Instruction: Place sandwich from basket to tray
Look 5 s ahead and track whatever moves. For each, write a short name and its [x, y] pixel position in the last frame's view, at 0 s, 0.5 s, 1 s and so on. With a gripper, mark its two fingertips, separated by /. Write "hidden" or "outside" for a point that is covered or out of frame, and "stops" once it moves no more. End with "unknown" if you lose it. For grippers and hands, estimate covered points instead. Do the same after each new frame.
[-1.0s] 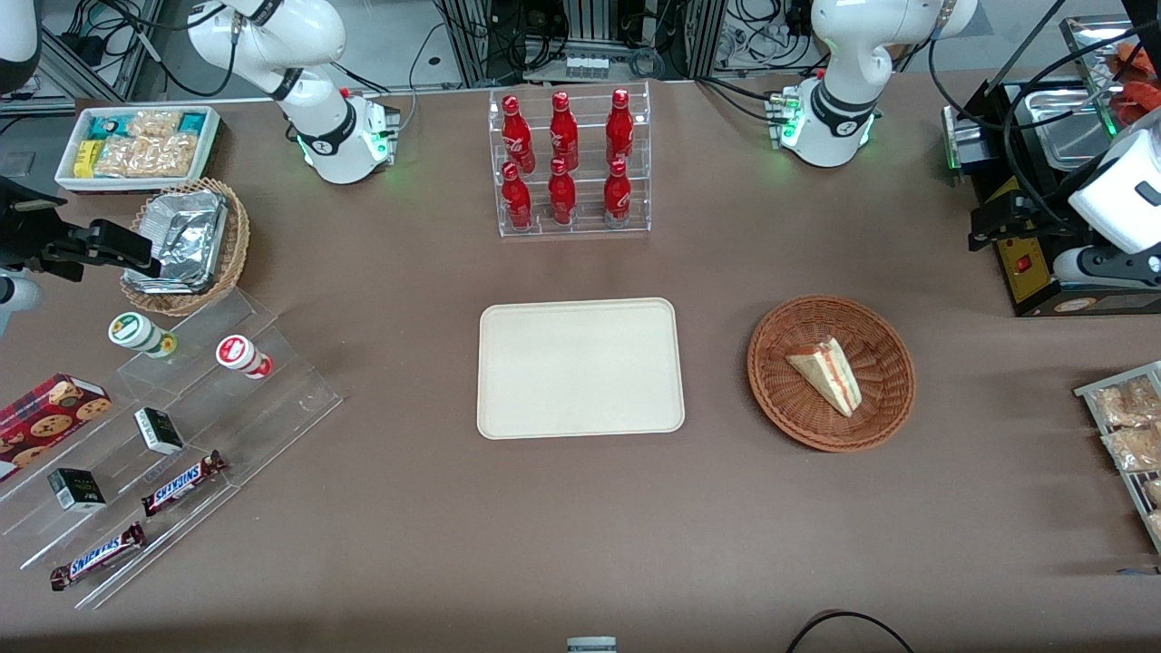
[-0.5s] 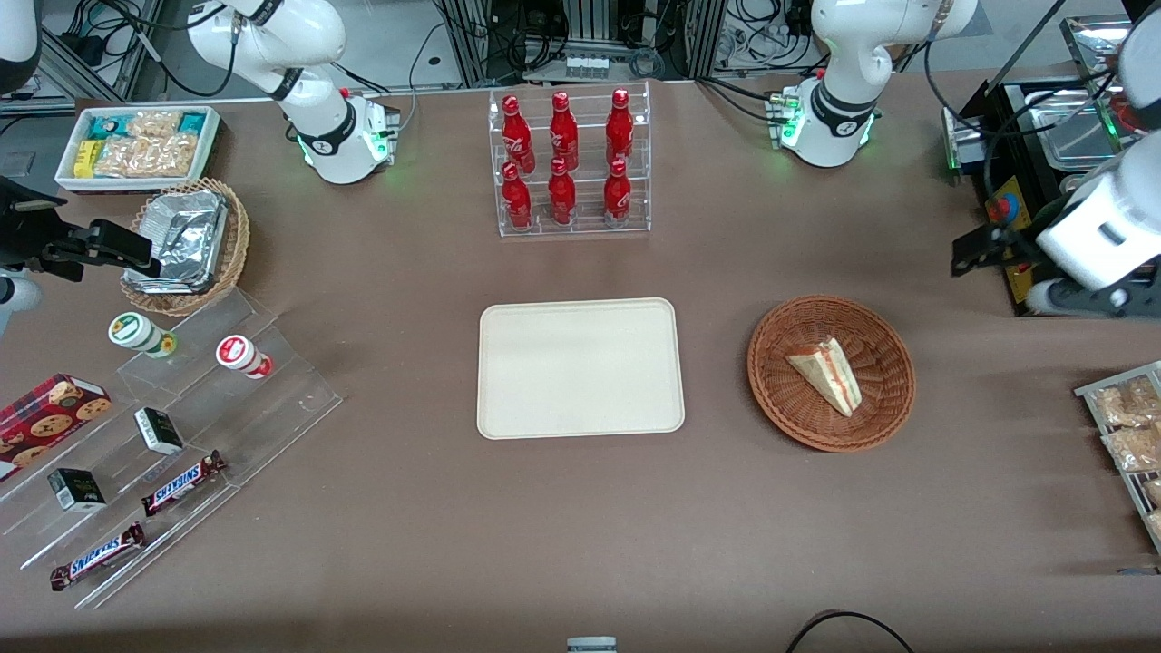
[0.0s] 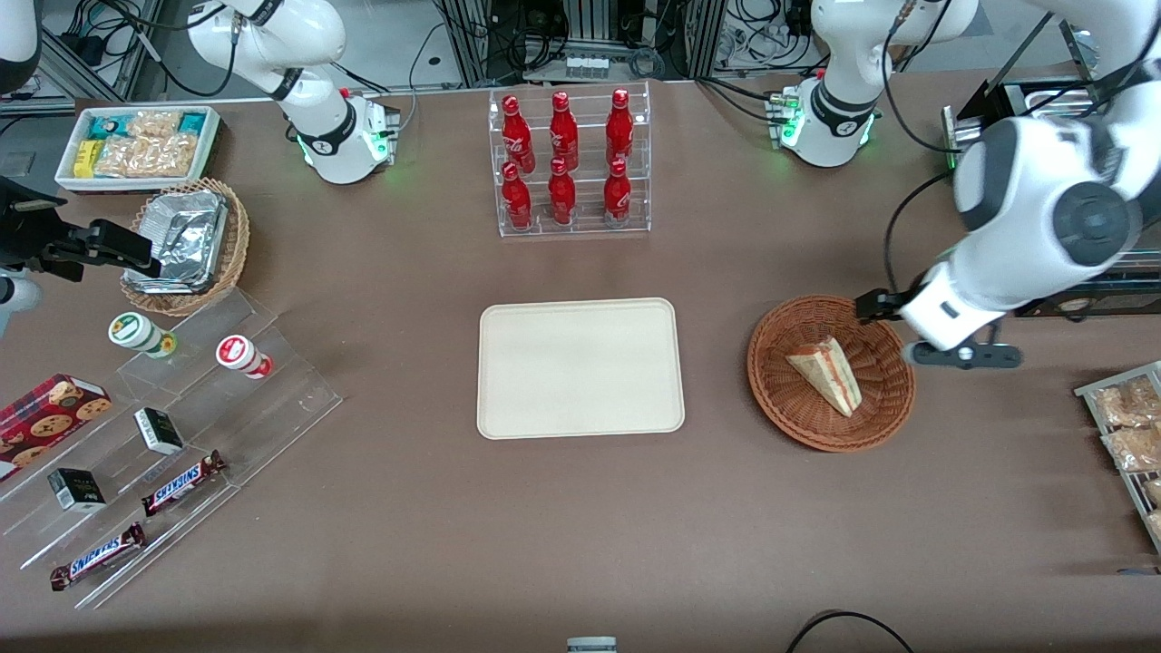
triangular sandwich: [827, 374] [827, 374] [827, 374] [823, 373] [812, 372] [800, 371] [759, 371] [660, 373] [613, 374] [582, 374] [586, 377]
gripper: [866, 319]/[927, 321] [818, 344]/[867, 327] [813, 359]/[848, 325] [808, 371]/[840, 337] [811, 368]/[830, 348] [825, 352]/[835, 344] [755, 339]/[763, 336] [655, 346]/[664, 344] [583, 345]/[591, 343] [579, 351]/[587, 349] [582, 355]/[589, 354]

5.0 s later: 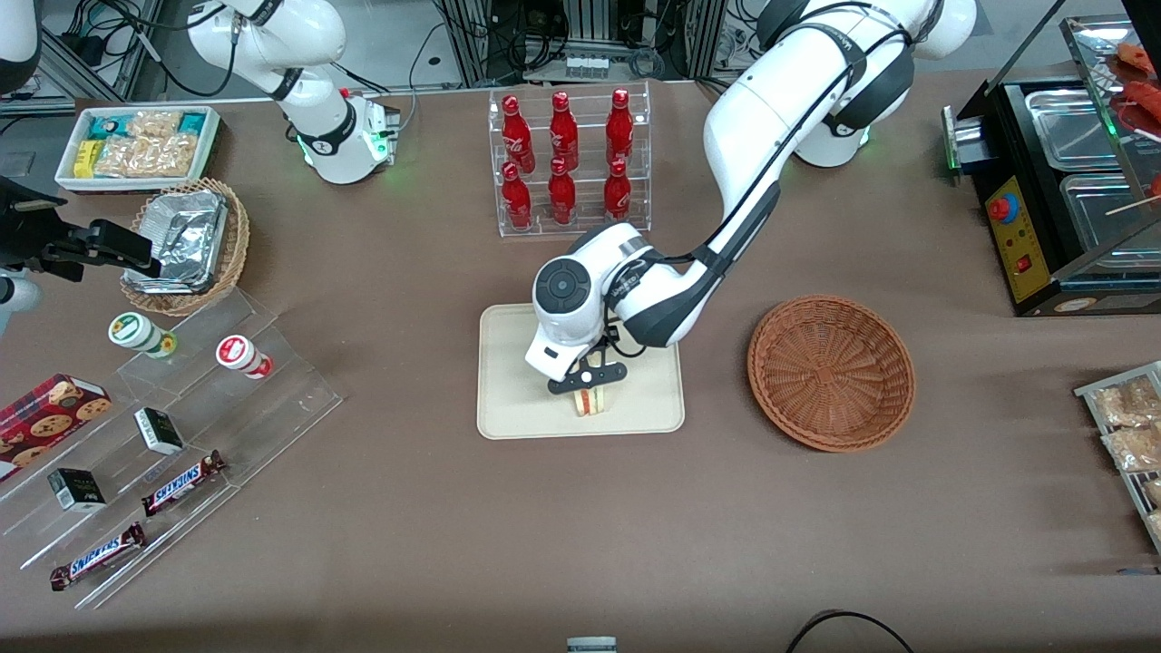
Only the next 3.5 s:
gripper: [582, 355]/[589, 354] [570, 361]/[596, 354] [564, 357]/[615, 346] [646, 361]/[702, 351] [741, 352]/[802, 349] [810, 316]/[874, 323] [901, 281]/[971, 291] [967, 244]/[1043, 249]

